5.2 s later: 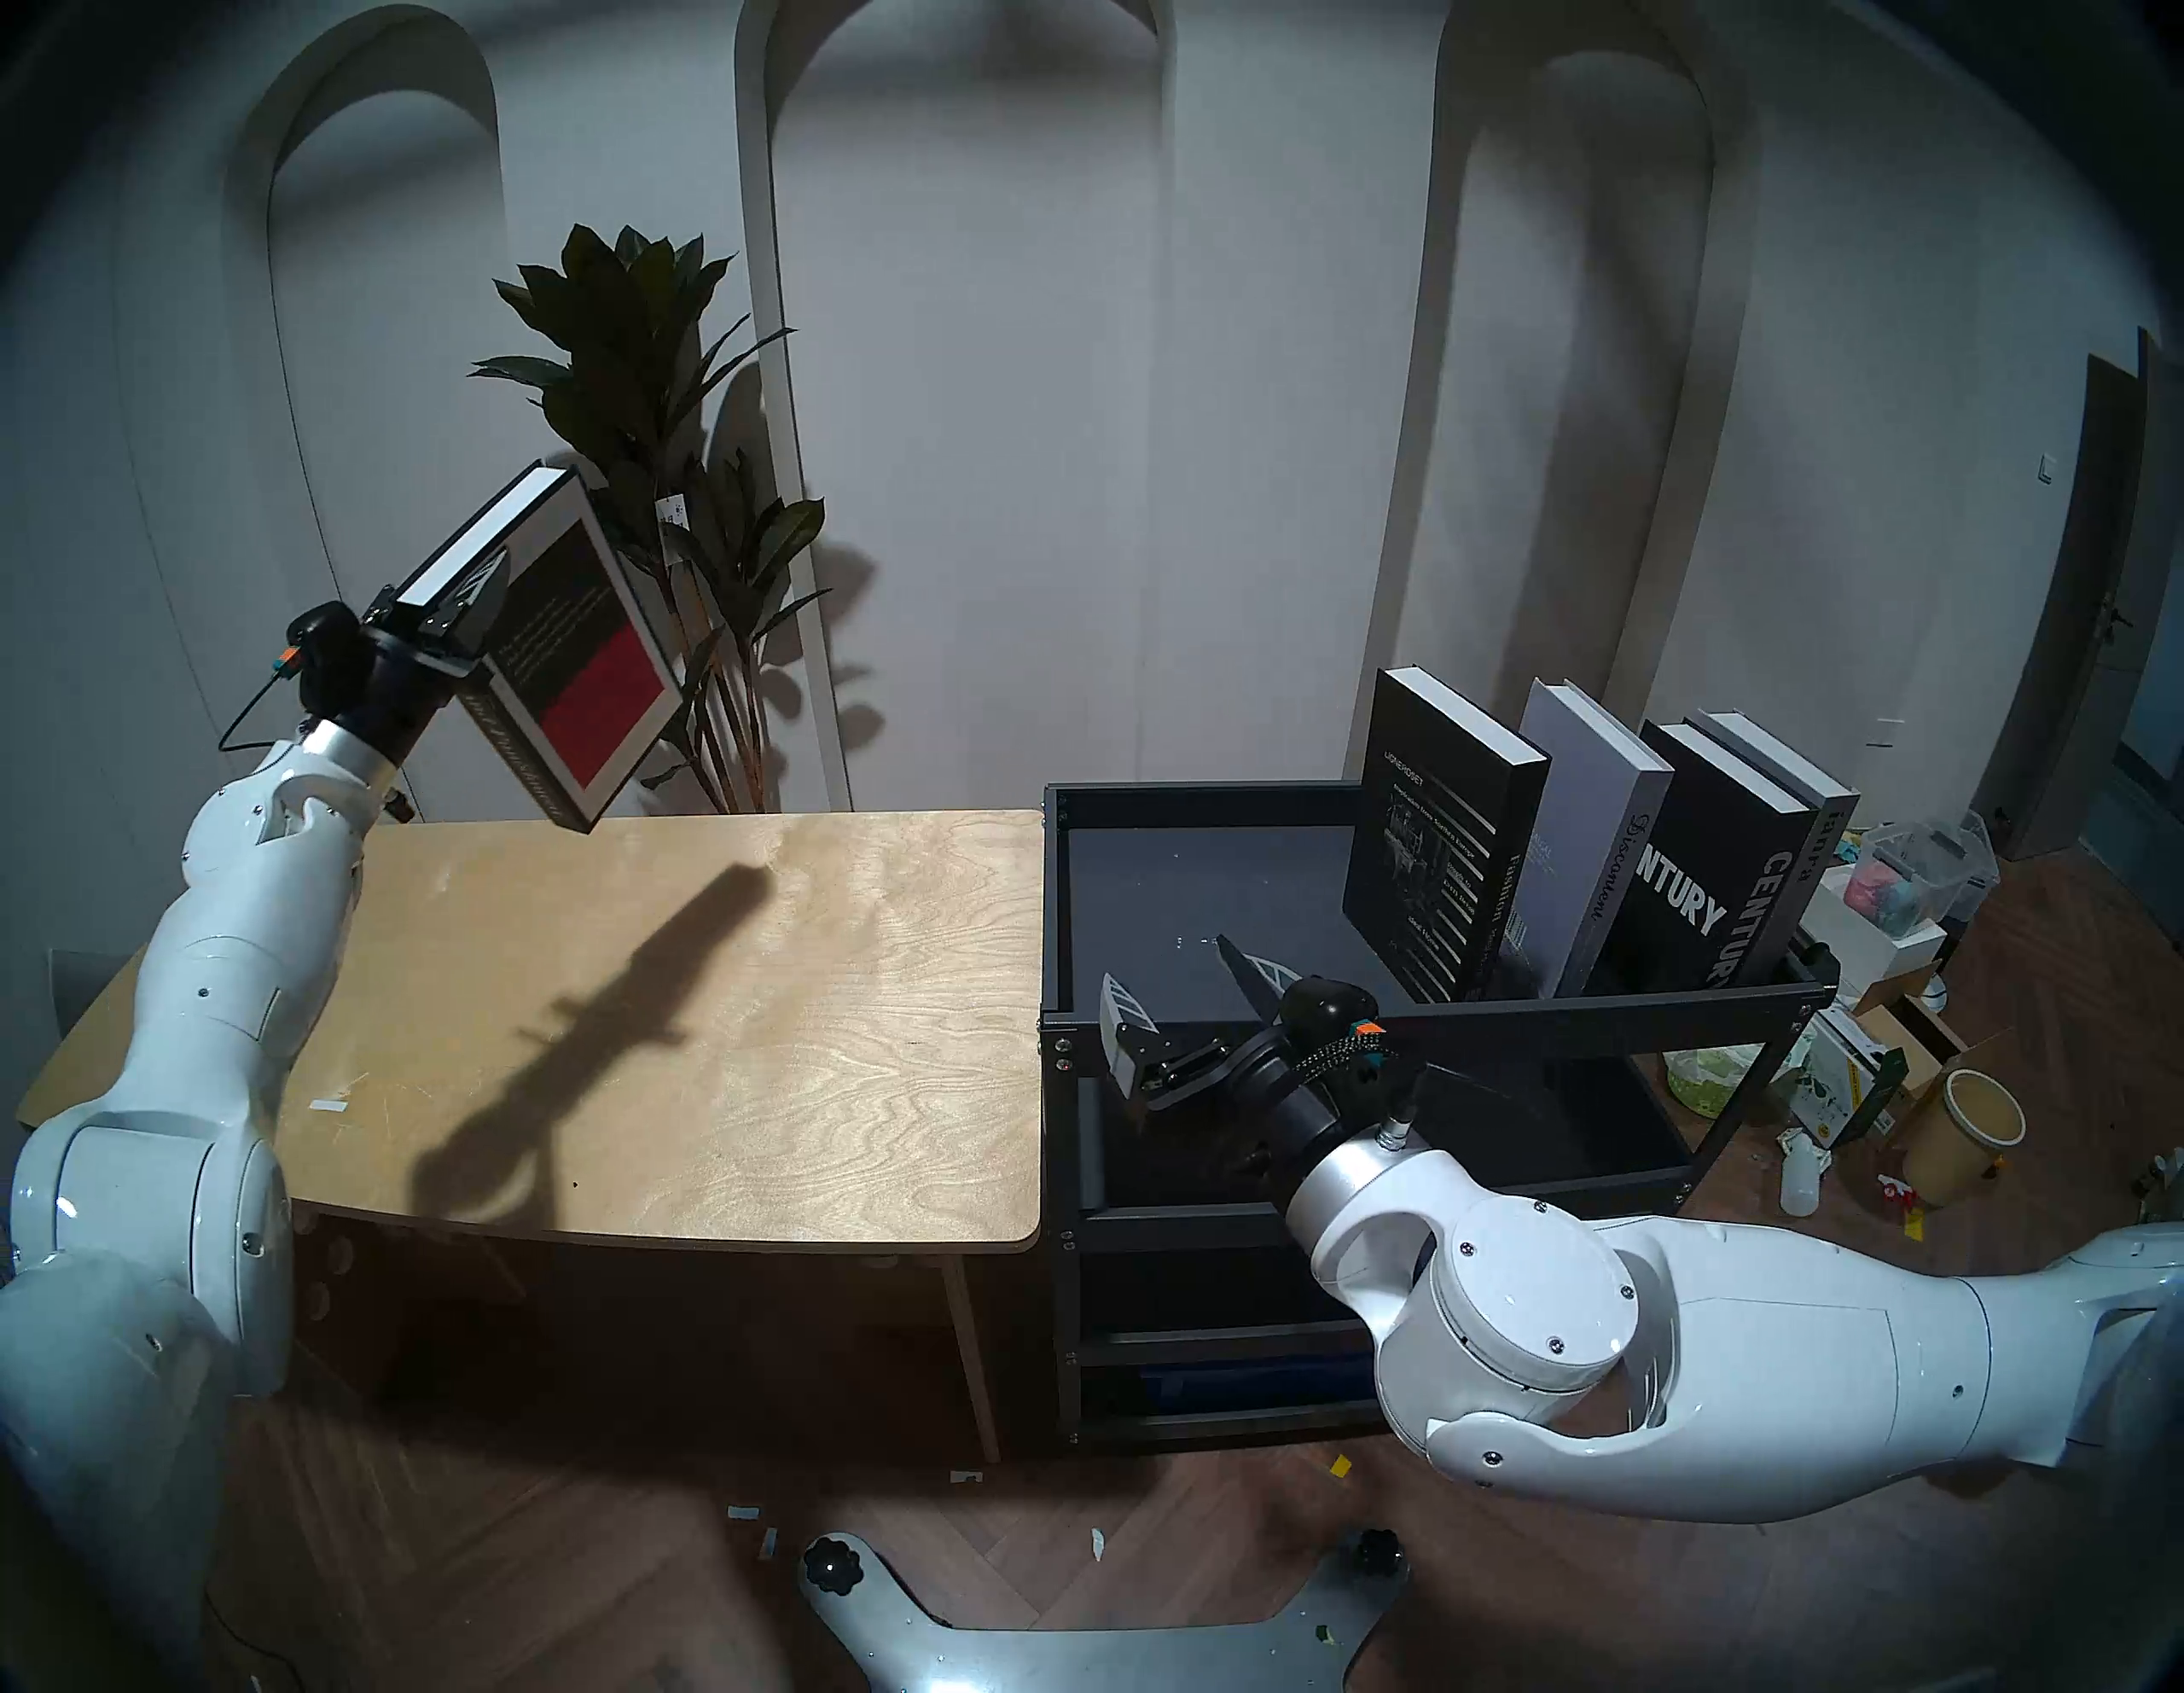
black and red book: (546, 642) (662, 618) (688, 595) (711, 613) (734, 641) (758, 669) (716, 681) (674, 694) (581, 735) (636, 791) (701, 772)
robot's left gripper: (434, 553)/(470, 560) (561, 520)/(595, 522) (572, 496)/(608, 492) (653, 499)/(690, 495) (673, 528)/(712, 527) (682, 550)/(723, 553) (622, 602)/(666, 606) (594, 587)/(643, 592) (506, 590)/(558, 592) (503, 689)/(553, 680) (603, 591)/(657, 578)
robot's right gripper: (1208, 960)/(1103, 984) (1188, 949)/(1083, 976) (1169, 938)/(1064, 968) (1138, 901)/(1032, 932) (1114, 867)/(1010, 899) (1124, 851)/(1024, 885) (1126, 840)/(1028, 877) (1124, 823)/(1027, 862) (1114, 821)/(1019, 865) (1075, 825)/(978, 877) (978, 831)/(876, 888)

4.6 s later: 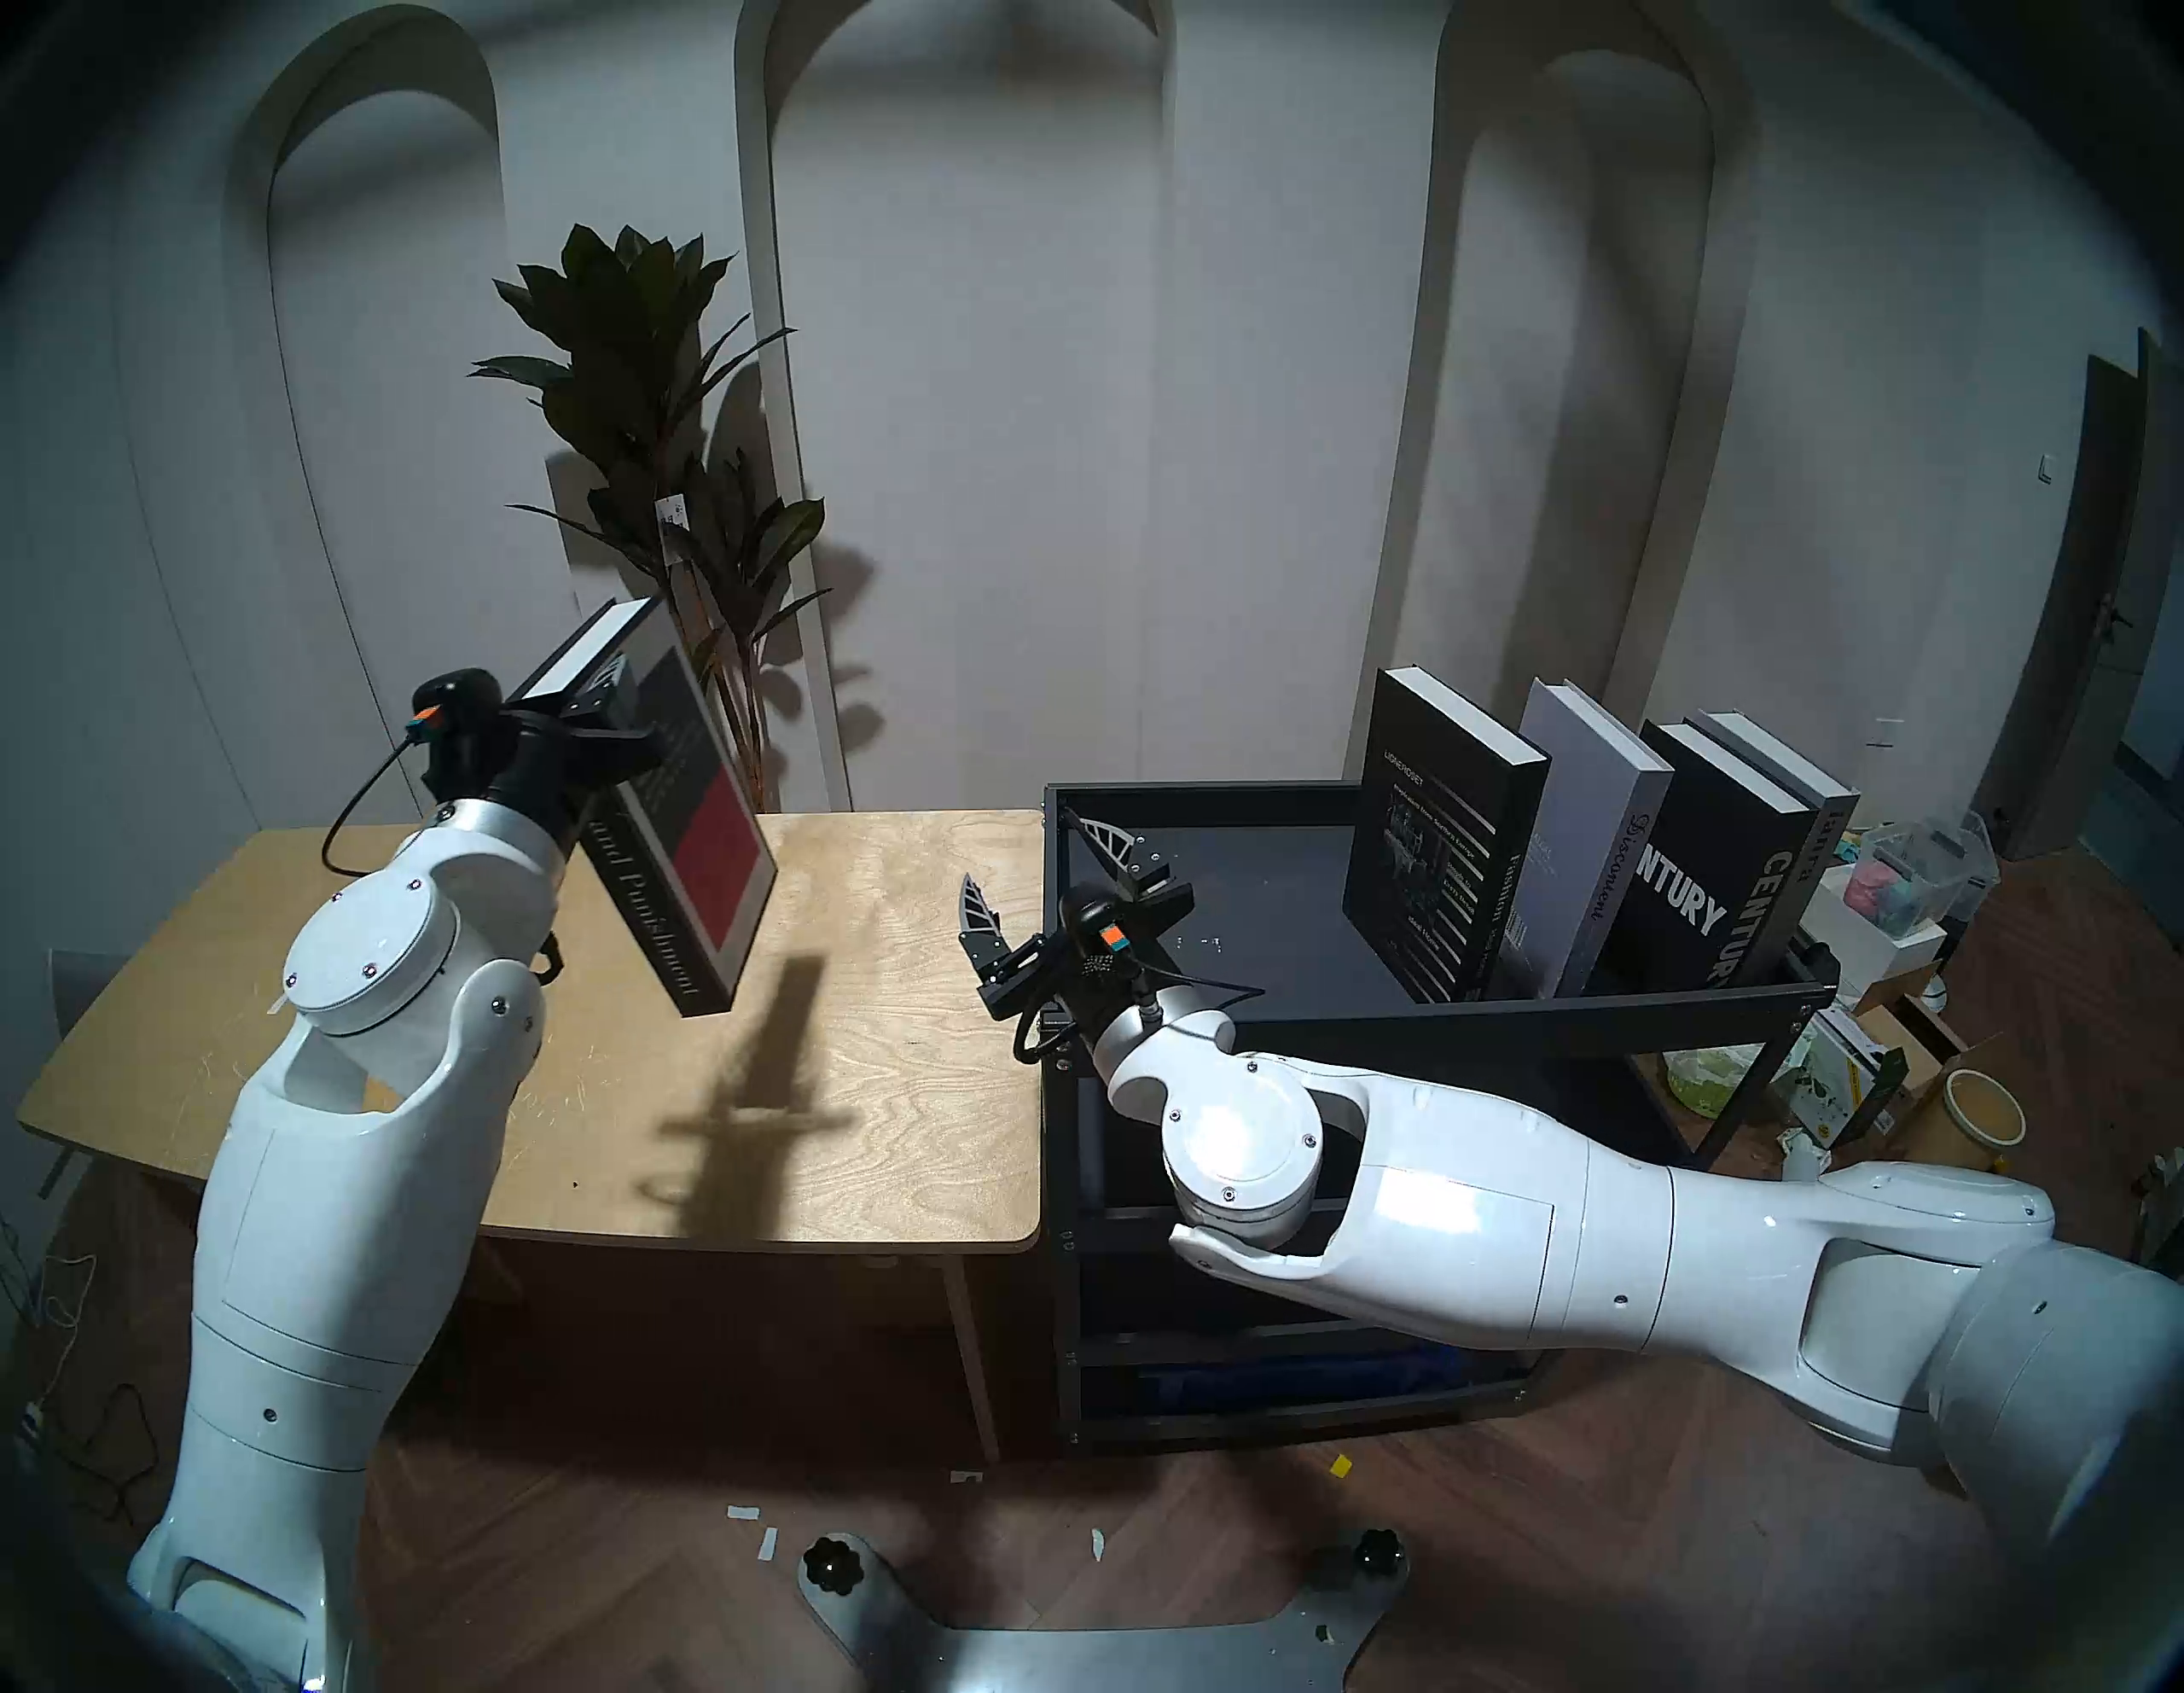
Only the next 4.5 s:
black and red book: (655, 802) (713, 765) (770, 728) (771, 732) (760, 732) (769, 716) (788, 697) (905, 664) (1047, 627) (1160, 597)
robot's left gripper: (543, 676)/(594, 667) (616, 582)/(670, 567) (663, 574)/(717, 556) (666, 592)/(720, 573) (672, 615)/(726, 595) (664, 611)/(769, 556) (483, 415)/(597, 306) (208, 467)/(308, 348) (187, 651)/(299, 579) (189, 758)/(306, 708)
robot's right gripper: (1059, 828)/(962, 881) (949, 836)/(845, 896) (848, 839)/(736, 901) (849, 796)/(741, 849) (831, 772)/(729, 822) (804, 769)/(769, 784) (795, 754)/(759, 767) (892, 673)/(854, 683) (1035, 611)/(997, 615) (1162, 660)/(1125, 660)

